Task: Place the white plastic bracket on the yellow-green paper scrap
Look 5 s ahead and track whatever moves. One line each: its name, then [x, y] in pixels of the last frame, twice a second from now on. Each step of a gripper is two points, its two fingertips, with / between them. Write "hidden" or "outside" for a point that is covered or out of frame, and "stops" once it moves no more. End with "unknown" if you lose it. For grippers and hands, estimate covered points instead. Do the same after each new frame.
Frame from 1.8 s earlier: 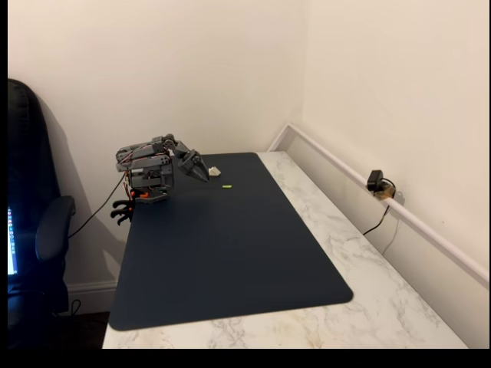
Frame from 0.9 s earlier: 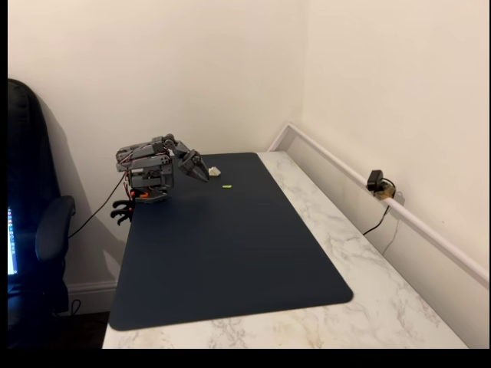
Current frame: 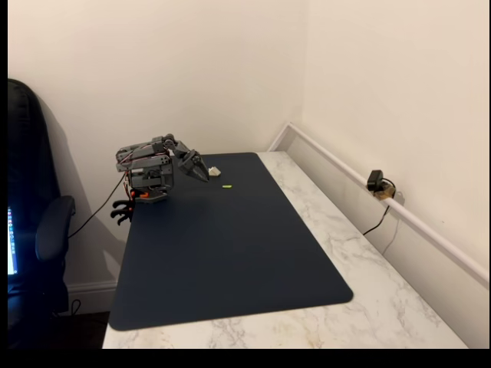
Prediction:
grey robot gripper: [207, 182]/[209, 180] [206, 175]/[208, 173] [211, 159]/[213, 158] [216, 154]/[218, 152] [221, 151]/[225, 149] [217, 151]/[222, 147] [207, 158]/[213, 153] [207, 168]/[213, 163] [211, 173]/[218, 168] stops

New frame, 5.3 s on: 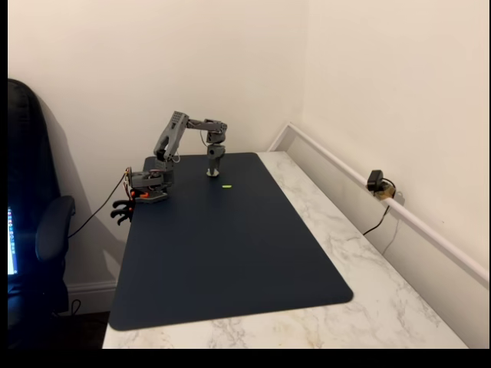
white plastic bracket: [213, 172] [213, 170] [221, 159] [226, 161] [227, 170] [229, 178] [228, 181] stops
grey robot gripper: [212, 175]/[216, 171] [212, 173]/[216, 169] [219, 163]/[226, 159] [223, 165]/[232, 162] [223, 174]/[232, 171] [225, 182]/[234, 178] [225, 184]/[234, 181] [223, 184]/[235, 180] [223, 170]/[232, 165] [222, 157]/[224, 155] [218, 162]/[221, 160]

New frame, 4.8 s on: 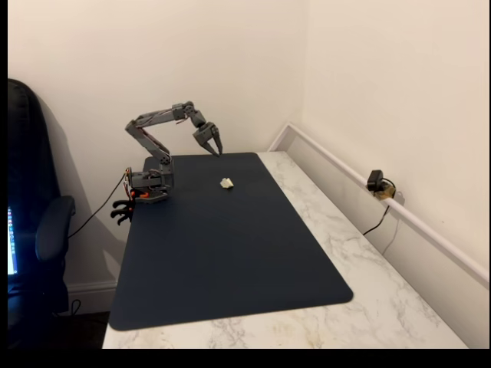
grey robot gripper: [219, 156]/[222, 154] [217, 170]/[220, 168] [216, 176]/[218, 174] [214, 177]/[216, 175] [212, 179]/[214, 177] stops

